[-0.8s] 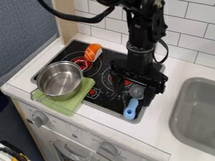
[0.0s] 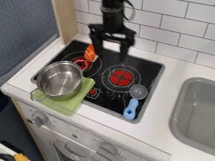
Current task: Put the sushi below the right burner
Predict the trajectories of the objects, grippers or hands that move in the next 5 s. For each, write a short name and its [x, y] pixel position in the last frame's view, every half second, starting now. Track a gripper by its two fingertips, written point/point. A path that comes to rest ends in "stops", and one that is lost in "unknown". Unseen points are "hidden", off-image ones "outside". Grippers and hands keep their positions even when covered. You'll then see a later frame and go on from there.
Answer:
salmon sushi: [93, 52] [93, 52] [94, 53] [94, 53] [101, 46] [119, 61] [113, 82] [110, 99] [105, 103] stops
black robot gripper: [98, 55]/[122, 61] [92, 44]/[112, 50] [87, 50]/[107, 57] [84, 55]/[103, 63] [93, 50]/[109, 55] [109, 64]/[128, 69] [102, 86]/[121, 93] [98, 103]/[116, 111] [94, 107]/[111, 115] [91, 106]/[115, 117] [93, 98]/[119, 109]

